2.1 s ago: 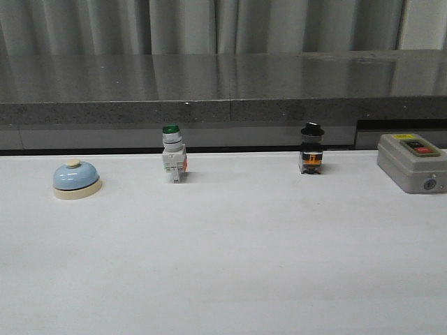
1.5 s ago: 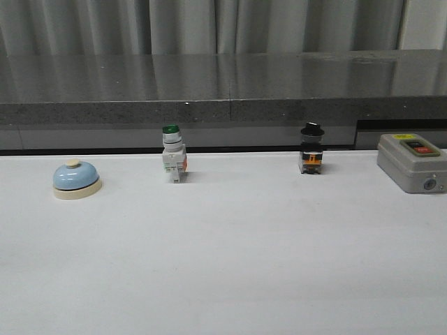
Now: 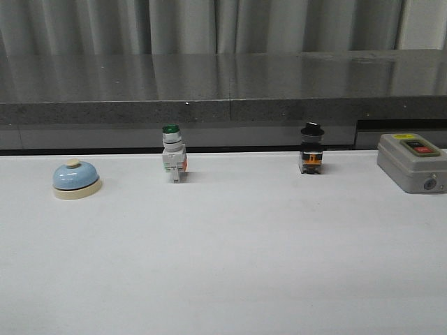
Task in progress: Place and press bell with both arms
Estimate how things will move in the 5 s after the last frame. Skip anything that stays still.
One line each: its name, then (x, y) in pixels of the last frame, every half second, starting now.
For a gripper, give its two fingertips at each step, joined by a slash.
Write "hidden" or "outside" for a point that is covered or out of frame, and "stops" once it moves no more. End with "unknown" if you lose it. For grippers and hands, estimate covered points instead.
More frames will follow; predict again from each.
blue bell with cream base: (77, 179) (77, 179) (77, 179) (77, 179) (77, 179) (77, 179) (77, 179) (74, 179) (68, 167) (112, 125) (182, 130)
robot's left gripper: outside outside outside outside (21, 119)/(68, 115) (52, 164)/(95, 163) (54, 179)/(96, 179) (55, 187)/(97, 187) (60, 184)/(90, 185) (73, 105)/(104, 105) (199, 107)/(233, 111)

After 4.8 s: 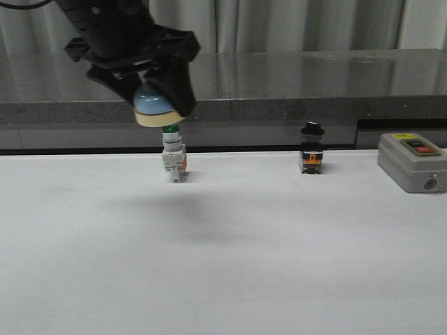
blue bell with cream base: (158, 105) (219, 168) (238, 196) (238, 208) stops
robot's left gripper: (149, 108)/(181, 110) (221, 168)/(254, 177) (233, 195)/(266, 205) (227, 209)/(265, 221) (225, 188)/(272, 201) (157, 56)/(208, 53) outside outside outside outside outside

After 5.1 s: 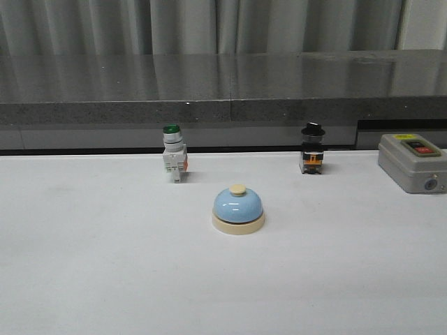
robot's right gripper: outside outside outside outside outside outside outside outside outside (407, 84)/(407, 84) (276, 140)/(276, 140)

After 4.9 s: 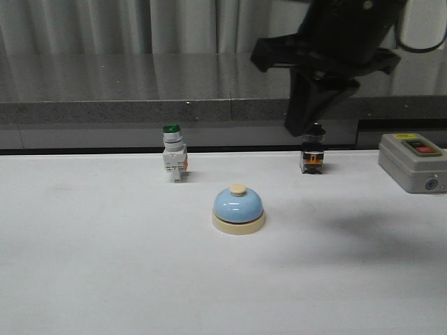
robot's right gripper: (294, 134)/(294, 134) (243, 164)/(243, 164) (242, 193)/(242, 193) (241, 161)/(241, 161) (320, 61)/(320, 61) outside outside outside outside outside outside

